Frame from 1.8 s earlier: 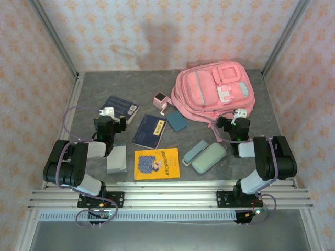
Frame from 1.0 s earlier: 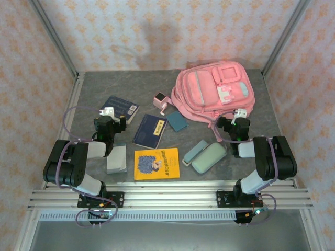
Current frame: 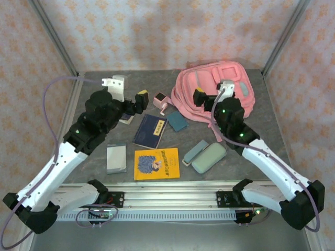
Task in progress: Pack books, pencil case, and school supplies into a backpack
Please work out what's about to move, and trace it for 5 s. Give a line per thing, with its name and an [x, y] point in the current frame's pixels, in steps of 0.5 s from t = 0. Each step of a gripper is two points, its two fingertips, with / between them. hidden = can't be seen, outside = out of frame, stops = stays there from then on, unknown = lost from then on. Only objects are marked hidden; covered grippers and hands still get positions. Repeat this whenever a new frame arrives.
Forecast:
pink backpack: [214, 92] [214, 92] [214, 92] [213, 92] [213, 95] [213, 103] [211, 102] [209, 100] [207, 102] [205, 104] [203, 105]
robot's left gripper: [124, 85]/[147, 92] [130, 111]/[149, 109] [131, 114]/[147, 114] [135, 114]/[147, 114] [141, 111]/[155, 111] [162, 106]/[174, 106] [168, 117]/[180, 119] [175, 123]/[187, 130] [187, 132]/[195, 139] [193, 134]/[199, 139] [194, 134]/[194, 134]
robot's right gripper: [193, 93]/[214, 86] [188, 86]/[207, 83] [189, 89]/[202, 87] [192, 92]/[192, 92] [203, 83]/[203, 83] [204, 93]/[204, 93] [205, 86]/[205, 86] [209, 81]/[209, 81] [204, 83]/[204, 83] [203, 83]/[203, 83] [201, 84]/[201, 84]

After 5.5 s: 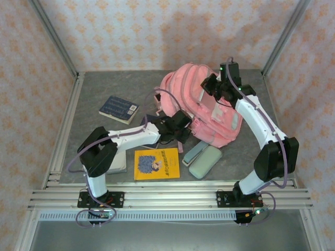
pink backpack: [200, 105] [200, 106] [200, 107] [200, 108] [200, 111] [200, 113] [200, 113] [200, 113] [200, 113] [201, 111] [204, 108]
robot's left gripper: [187, 132]/[187, 132] [186, 133]/[186, 134] [186, 133]/[186, 133] [182, 130]/[182, 130] [177, 122]/[177, 122] [186, 137]/[192, 141] [186, 141]/[194, 144] [192, 139]/[192, 139] [190, 139]/[190, 139] [191, 137]/[191, 137] [196, 135]/[196, 135]
robot's right gripper: [198, 86]/[198, 86] [195, 88]/[195, 88] [195, 89]/[195, 89] [194, 89]/[194, 89] [191, 96]/[191, 96] [191, 96]/[191, 96] [191, 96]/[191, 96] [190, 96]/[190, 96] [190, 95]/[192, 96] [206, 102]/[210, 105] [205, 132]/[212, 145]

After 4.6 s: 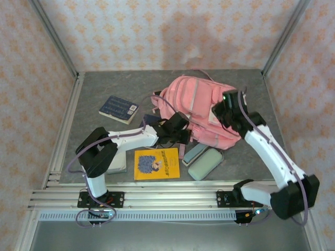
pink backpack: [202, 110] [204, 108] [205, 105] [205, 104] [205, 104] [205, 104] [205, 104] [205, 104] [206, 104] [208, 106] [209, 104]
robot's left gripper: [191, 137]/[191, 137] [196, 135]/[196, 135] [197, 134]/[197, 134] [192, 131]/[192, 131] [186, 131]/[193, 133] [189, 132]/[197, 135] [190, 133]/[198, 136] [191, 132]/[195, 133] [191, 131]/[192, 131] [184, 128]/[185, 128] [187, 126]/[188, 126]
robot's right gripper: [210, 110]/[213, 113] [204, 129]/[210, 142] [208, 137]/[208, 138] [210, 134]/[210, 134] [209, 133]/[209, 133] [209, 133]/[209, 133] [209, 133]/[209, 133] [208, 133]/[208, 133] [209, 132]/[209, 132] [216, 132]/[216, 132] [226, 123]/[226, 123]

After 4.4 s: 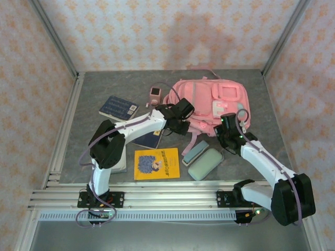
pink backpack: [208, 106] [209, 105] [210, 103] [211, 102] [214, 102] [216, 102] [219, 100] [203, 98] [200, 99] stops
robot's left gripper: [184, 128]/[185, 129] [185, 126]/[186, 126] [193, 124]/[194, 124] [197, 125]/[198, 125] [198, 126]/[199, 127] [192, 122]/[193, 123] [187, 116]/[187, 116] [194, 122]/[195, 122] [197, 124]/[198, 124] [195, 126]/[196, 126] [190, 124]/[191, 124]
robot's right gripper: [214, 133]/[214, 133] [224, 125]/[224, 125] [222, 113]/[231, 124] [200, 115]/[204, 126] [200, 121]/[200, 121] [208, 123]/[208, 123] [215, 120]/[215, 120] [214, 102]/[219, 110] [211, 108]/[215, 113] [194, 118]/[198, 122] [197, 120]/[197, 120]

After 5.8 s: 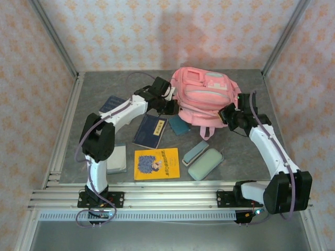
pink backpack: [205, 97] [208, 96] [211, 99] [211, 100] [211, 100] [210, 100] [209, 100] [207, 100] [205, 100] [204, 98] [204, 96]
robot's left gripper: [179, 110]/[179, 110] [178, 101]/[179, 101] [170, 97]/[174, 97] [163, 96]/[169, 95] [175, 106]/[182, 103] [176, 108]/[182, 104] [182, 97]/[182, 97] [177, 92]/[177, 92] [177, 91]/[177, 91] [175, 87]/[179, 86] [171, 91]/[178, 92]
robot's right gripper: [215, 115]/[215, 115] [214, 113]/[214, 113] [213, 114]/[213, 114] [199, 107]/[208, 109] [201, 103]/[211, 103] [202, 108]/[212, 108] [202, 109]/[211, 106] [193, 117]/[204, 105] [182, 123]/[189, 110] [186, 110]/[186, 110] [194, 93]/[194, 93]

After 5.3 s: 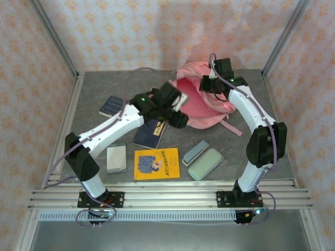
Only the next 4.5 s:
pink backpack: [203, 95] [202, 95] [201, 95] [201, 95] [205, 91] [219, 94] [217, 94] [210, 93] [203, 90] [196, 88]
blue stapler: [195, 153] [195, 153] [195, 152] [190, 143] [182, 118] [180, 106] hidden hidden hidden hidden
robot's left gripper: [179, 117]/[187, 122] [191, 144]/[199, 152] [193, 149]/[199, 155] [191, 146]/[195, 149] [180, 113]/[185, 115] [178, 106]/[183, 107] [187, 81]/[192, 81] [196, 88]/[201, 87] [208, 89]/[212, 86] [212, 101]/[221, 97]
robot's right gripper: [197, 85]/[197, 85] [196, 85]/[196, 85] [196, 86]/[196, 86] [196, 87]/[196, 87] [200, 79]/[200, 79] [220, 69]/[220, 69] [206, 79]/[206, 79] [199, 74]/[199, 74] [199, 65]/[199, 65] [196, 61]/[196, 61]

